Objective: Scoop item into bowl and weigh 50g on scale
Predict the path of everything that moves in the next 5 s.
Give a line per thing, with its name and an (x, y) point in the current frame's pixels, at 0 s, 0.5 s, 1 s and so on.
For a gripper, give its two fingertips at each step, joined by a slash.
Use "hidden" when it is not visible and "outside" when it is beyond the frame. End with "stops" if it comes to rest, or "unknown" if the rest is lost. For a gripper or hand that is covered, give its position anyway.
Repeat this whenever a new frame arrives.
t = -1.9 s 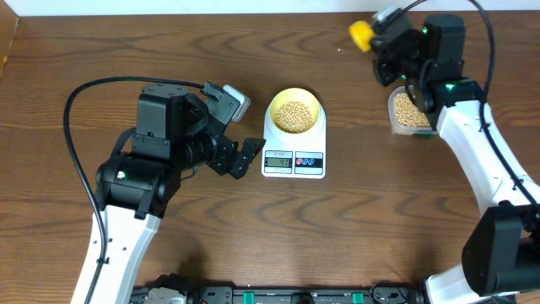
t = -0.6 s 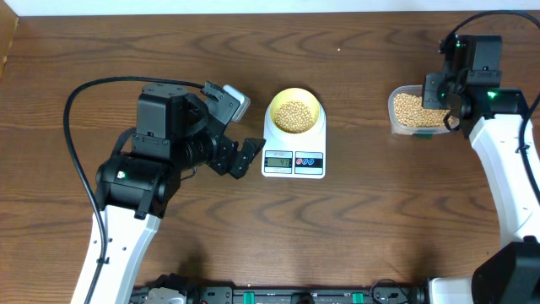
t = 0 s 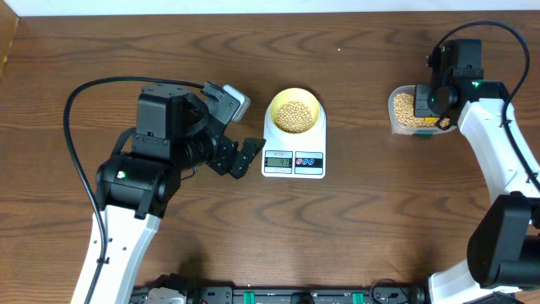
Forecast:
yellow measuring scoop: (432, 110) (424, 108) (426, 105) (432, 103) (429, 98) (423, 89) (408, 84) (369, 80) (334, 83) (315, 86) (310, 85)
robot's right gripper: (430, 102)/(430, 102) (418, 102)/(418, 102) (430, 100)/(430, 100) (442, 99)/(442, 99) (446, 95)/(446, 95) (443, 89)/(443, 89) (431, 83)/(431, 83) (388, 72)/(388, 72) (347, 79)/(347, 79) (324, 81)/(324, 81) (323, 81)/(323, 81)

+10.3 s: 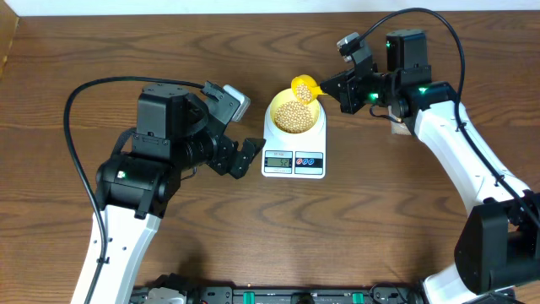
yellow measuring scoop: (312, 89) (312, 89) (320, 83) (337, 75) (395, 69) (443, 79) (443, 90) (435, 93) (439, 79) (371, 62) (317, 75)
robot's right gripper: (322, 86)/(322, 86) (322, 86)/(322, 86) (321, 86)/(321, 86) (354, 70)/(354, 70) (425, 62)/(425, 62) (466, 83)/(466, 83) (462, 88)/(462, 88) (433, 91)/(433, 91) (440, 77)/(440, 77) (379, 59)/(379, 59) (311, 80)/(311, 80)

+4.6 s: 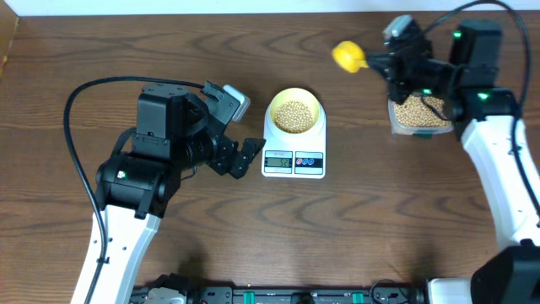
yellow measuring scoop: (357, 58) (307, 79) (300, 92) (304, 94) (305, 97) (300, 100) (297, 103) (297, 106) (297, 108) (297, 111) (295, 115)
robot's right gripper: (363, 61)/(363, 61) (307, 82)/(307, 82) (308, 91)/(308, 91) (311, 93)/(311, 93) (312, 95)/(312, 95) (303, 101)/(303, 101) (302, 102)/(302, 102) (303, 107)/(303, 107) (305, 112)/(305, 112) stops

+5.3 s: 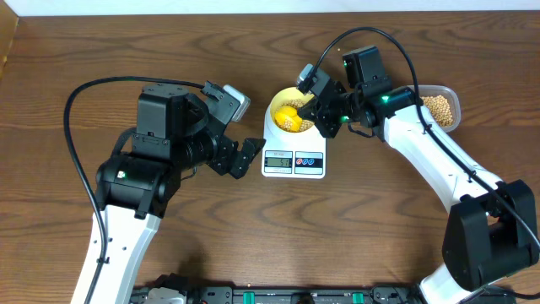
yellow measuring scoop: (294, 117) (298, 111) (305, 103) (304, 104) (308, 93) (304, 95) (299, 98) (296, 102) (296, 108) (299, 111) (295, 117)
robot's right gripper: (300, 113)/(300, 113) (305, 106)/(305, 106) (314, 98)/(314, 98) (314, 98)/(314, 98) (317, 90)/(317, 90) (309, 93)/(309, 93) (305, 98)/(305, 98) (303, 107)/(303, 107) (302, 111)/(302, 111) (310, 114)/(310, 114) (306, 116)/(306, 116)

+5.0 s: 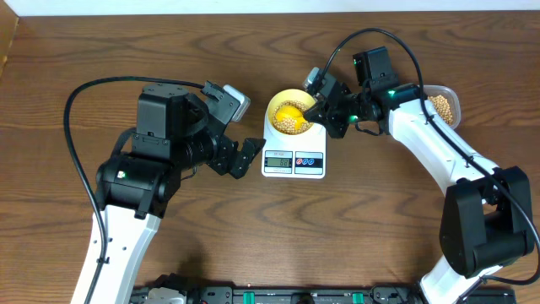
yellow measuring scoop: (295, 117) (302, 111) (305, 103) (305, 101) (301, 101) (296, 101) (294, 101) (294, 102) (299, 99) (329, 81) (358, 63)
robot's right gripper: (306, 116)/(306, 116) (316, 110)/(316, 110) (321, 99)/(321, 99) (321, 97)/(321, 97) (309, 101)/(309, 101) (308, 98)/(308, 98) (309, 99)/(309, 99) (309, 99)/(309, 99) (309, 98)/(309, 98) (317, 80)/(317, 80) (370, 64)/(370, 64)

